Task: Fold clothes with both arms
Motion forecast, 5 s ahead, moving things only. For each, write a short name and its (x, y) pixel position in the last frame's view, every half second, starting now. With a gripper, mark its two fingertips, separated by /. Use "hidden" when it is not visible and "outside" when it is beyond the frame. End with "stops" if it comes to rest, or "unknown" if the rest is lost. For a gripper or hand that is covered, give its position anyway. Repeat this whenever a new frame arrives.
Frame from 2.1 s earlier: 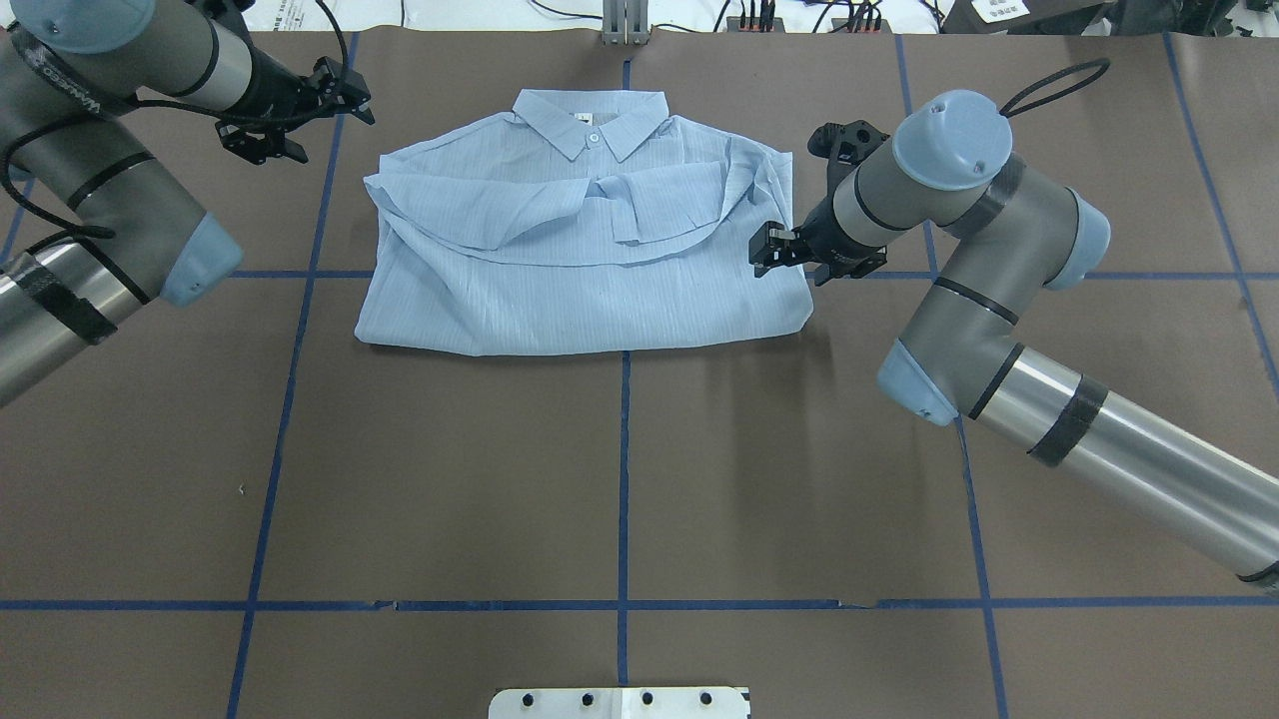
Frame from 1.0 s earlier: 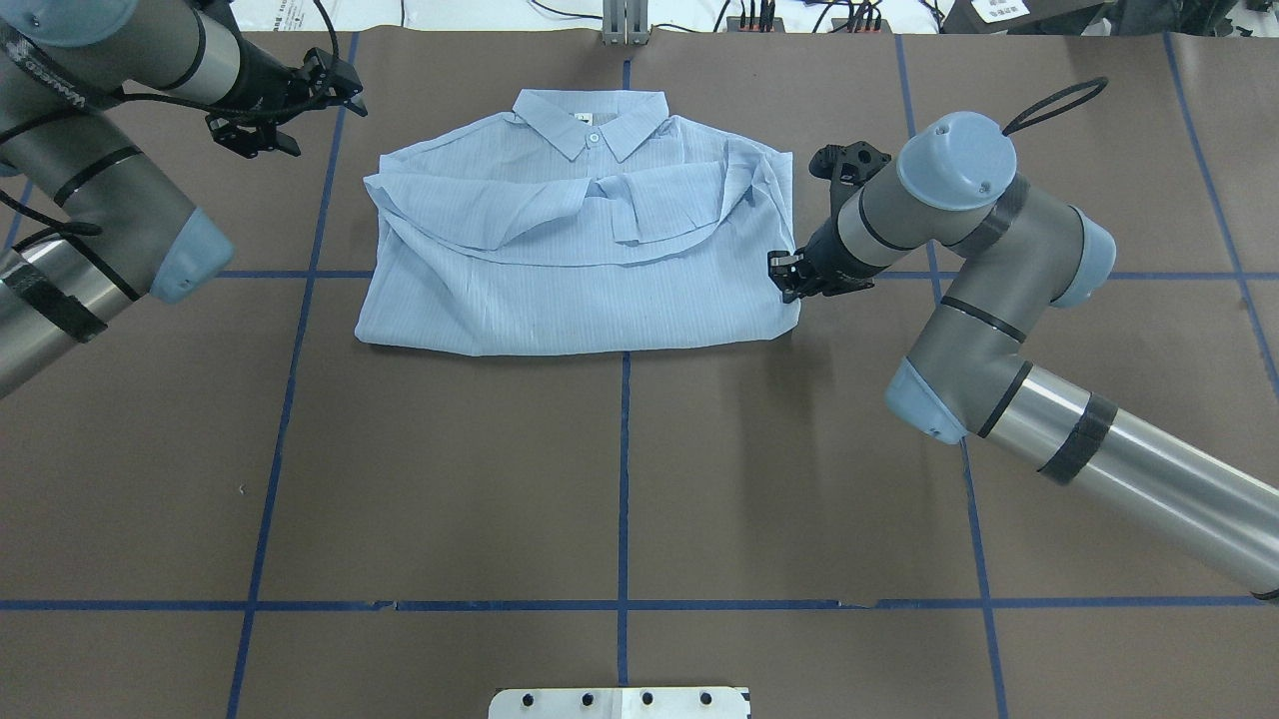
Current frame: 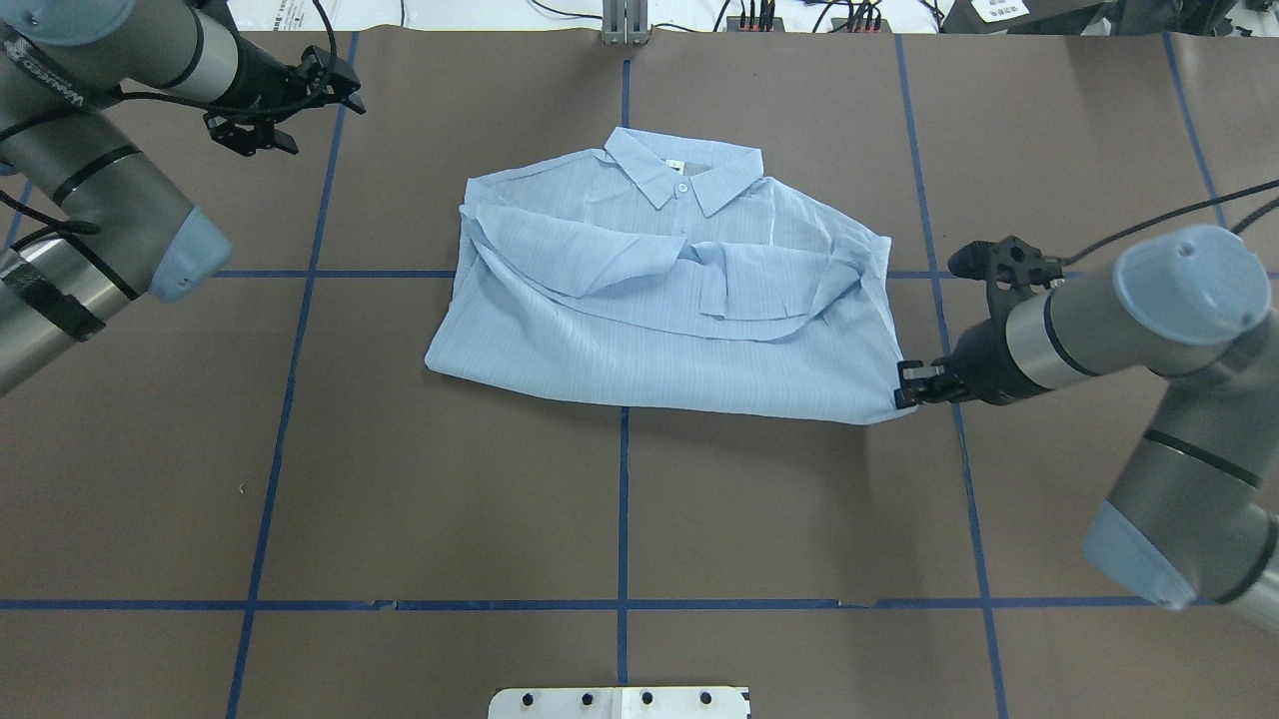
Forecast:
light blue collared shirt: (674, 296) (759, 393) (800, 456) (801, 456) (803, 457) (803, 457) (803, 457) (803, 457) (800, 457) (753, 450) (679, 405)
robot's left gripper: (297, 146)/(358, 110) (295, 147)/(356, 111) (301, 146)/(364, 109) (386, 231)/(452, 194) (494, 371)/(553, 335) (514, 415)/(568, 385) (519, 429)/(565, 404) (538, 422)/(550, 416) (519, 412)/(519, 412) (492, 356)/(492, 356) (493, 229)/(493, 229)
robot's right gripper: (895, 397)/(895, 397) (970, 575)/(971, 575) (932, 713)/(948, 705) (825, 573)/(891, 547) (828, 468)/(897, 452) (818, 457)/(888, 442) (818, 457)/(888, 442) stops

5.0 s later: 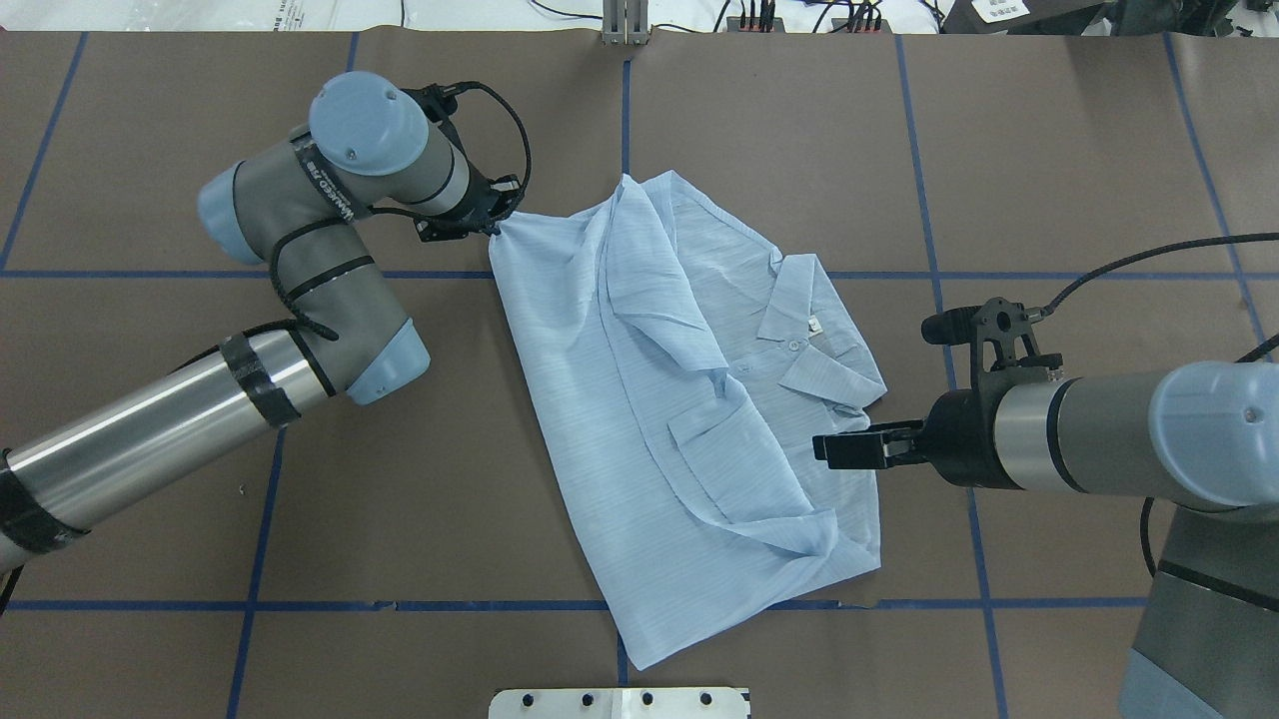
light blue collared shirt: (679, 405) (651, 372) (635, 354) stops
robot's left gripper: (493, 231)/(494, 230) (501, 159)/(501, 159) (490, 137)/(509, 128) (402, 117)/(461, 92) (327, 141)/(389, 117) stops
robot's right gripper: (816, 447)/(886, 434) (816, 446)/(886, 433) (782, 437)/(851, 424) (689, 390)/(764, 378) (604, 386)/(673, 363) (592, 437)/(646, 411) (597, 448)/(644, 424) (617, 442)/(632, 435) (615, 442)/(630, 434) (600, 450)/(644, 426) (603, 456)/(643, 435)

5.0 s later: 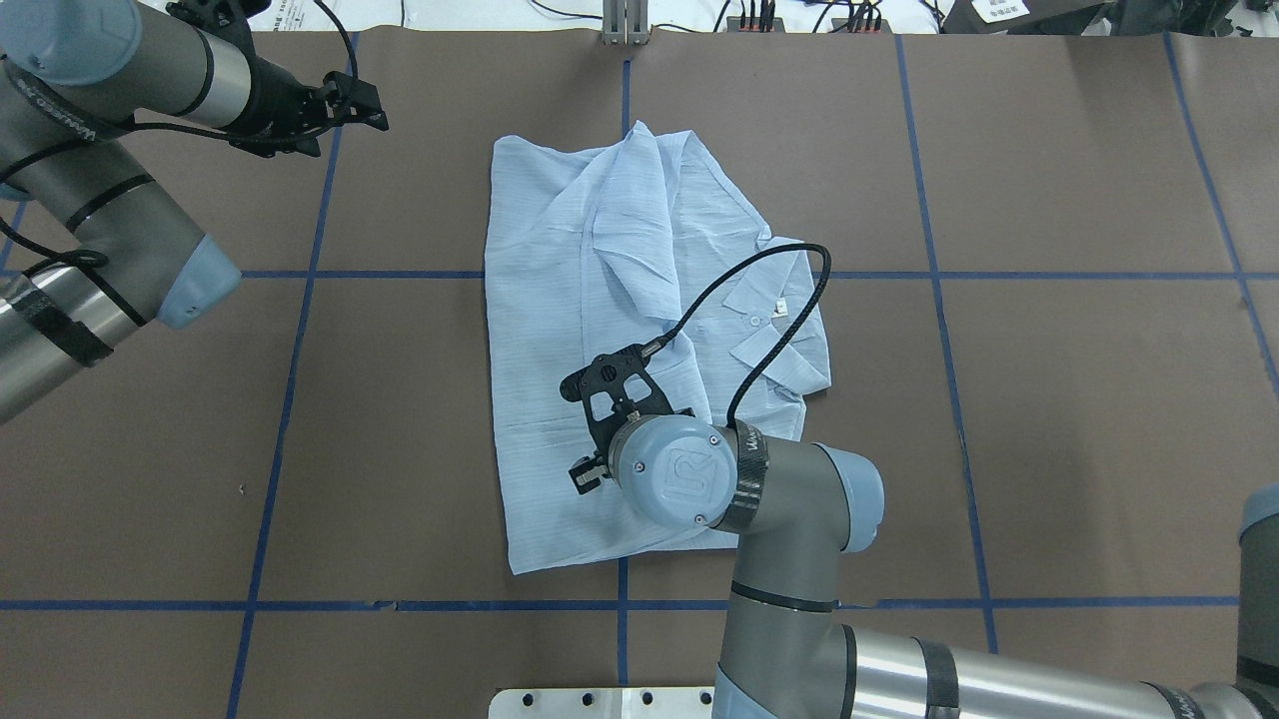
robot's right gripper: (603, 456)/(643, 435) (623, 446)/(626, 445) (632, 432)/(632, 431) (761, 427)/(762, 426) (825, 438)/(850, 428) (742, 367)/(814, 342) (661, 281)/(730, 257) (631, 254)/(694, 229) (647, 244)/(707, 215) (662, 232)/(721, 202) (726, 203)/(784, 169)

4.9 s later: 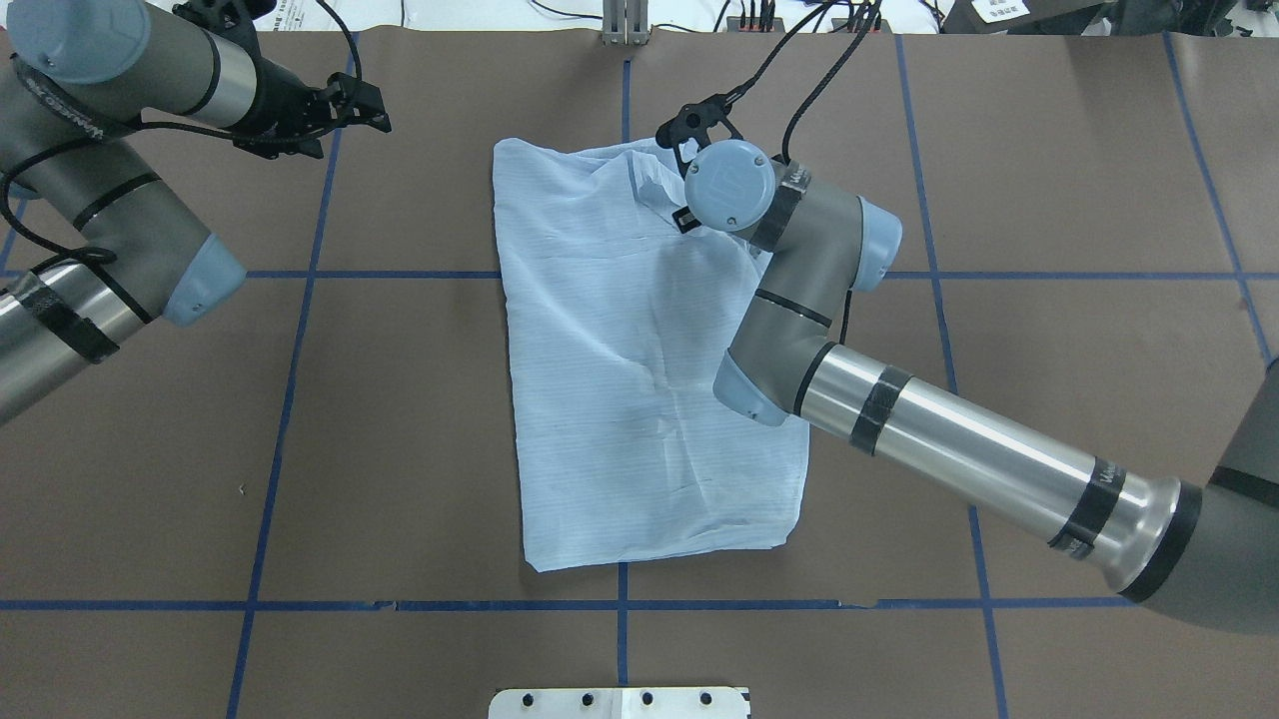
robot's left gripper: (323, 150)/(385, 126) (332, 143)/(396, 119) (339, 139)/(403, 114) (343, 132)/(410, 105) (347, 130)/(415, 104) (386, 248)/(452, 215) (461, 433)/(525, 388) (514, 562)/(579, 518) (518, 579)/(576, 541) (535, 568)/(566, 547) (552, 546)/(553, 545)
robot's right gripper: (700, 215)/(759, 183) (783, 164)/(841, 126) (760, 158)/(819, 121) (726, 182)/(785, 149) (704, 199)/(764, 169) (740, 263)/(802, 241) (770, 334)/(840, 334) (788, 376)/(863, 384) (785, 382)/(862, 390) stops

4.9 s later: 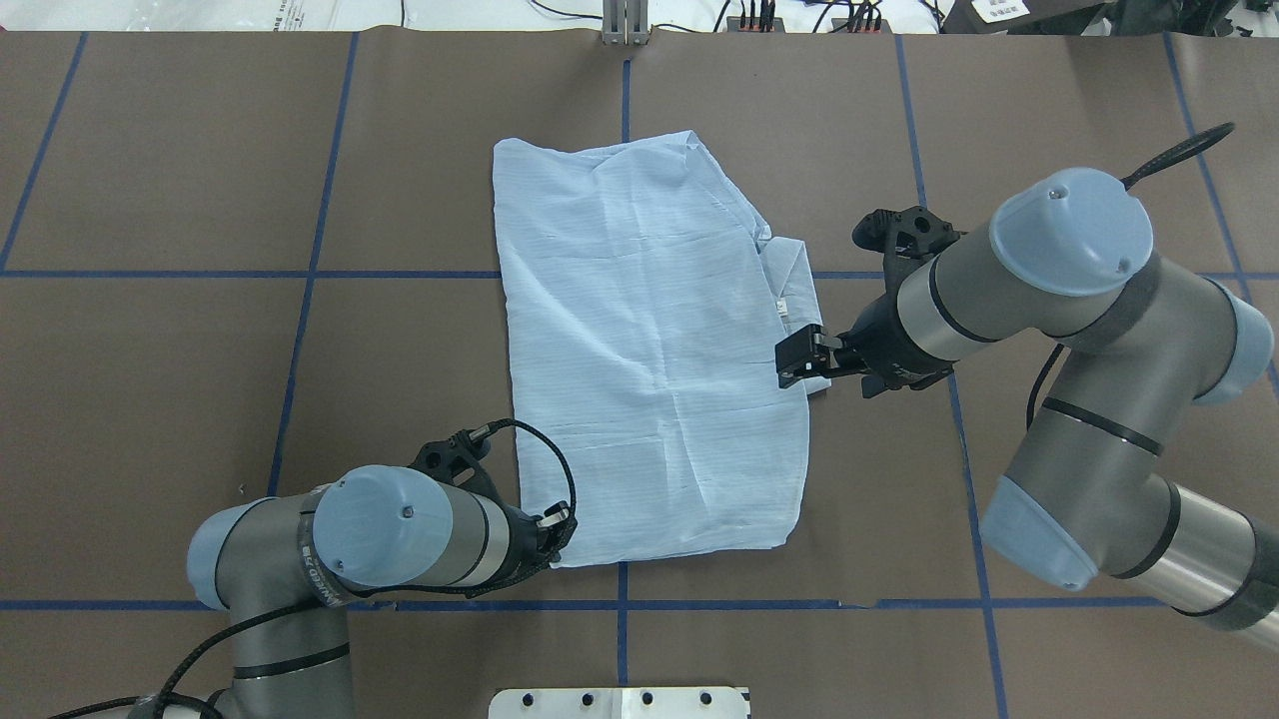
robot's left gripper: (545, 555)/(557, 547) (557, 529)/(557, 528) (557, 522)/(557, 521) (560, 517)/(561, 517) stops
robot's right gripper: (782, 382)/(859, 391) (752, 424)/(829, 438) (713, 486)/(789, 517) (710, 504)/(784, 540) (717, 514)/(790, 549) (719, 522)/(791, 556) (718, 526)/(790, 560) (722, 529)/(792, 562) (737, 540)/(766, 554) (744, 543)/(745, 544) (725, 537)/(726, 537)

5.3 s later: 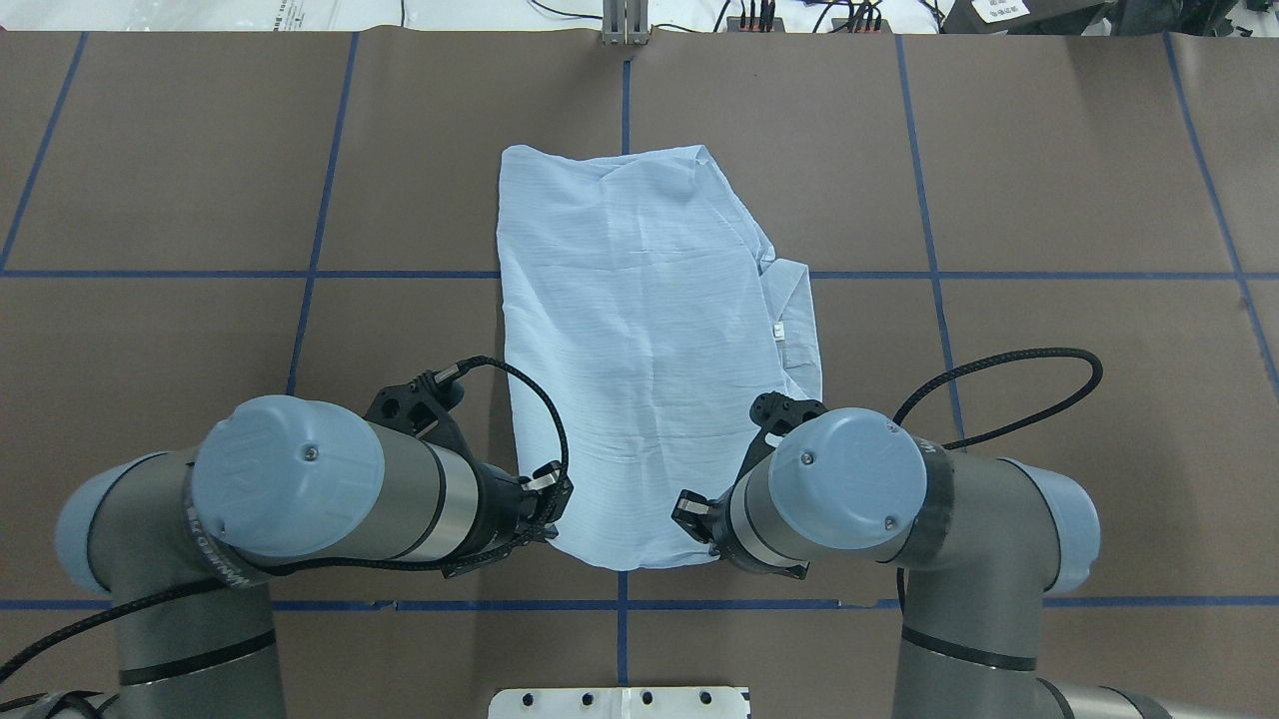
light blue collared shirt: (647, 359) (642, 428) (642, 466) (648, 443) (646, 413) (644, 394) (643, 379) stops
robot's left gripper: (550, 527)/(551, 526) (514, 570)/(515, 570) (487, 620)/(488, 619) (506, 567)/(507, 567) (496, 409)/(496, 408) (501, 309)/(501, 308) (503, 269)/(503, 269) (514, 256)/(515, 256) (514, 255)/(518, 253) (472, 252)/(524, 216) (372, 223)/(440, 188)
robot's right gripper: (716, 550)/(717, 551) (707, 623)/(708, 624) (707, 646)/(709, 646) (707, 567)/(709, 568) (709, 413)/(711, 413) (687, 313)/(688, 313) (691, 260)/(692, 261) (692, 255)/(693, 256) (680, 248)/(684, 249) (655, 226)/(705, 236) (679, 189)/(751, 204)

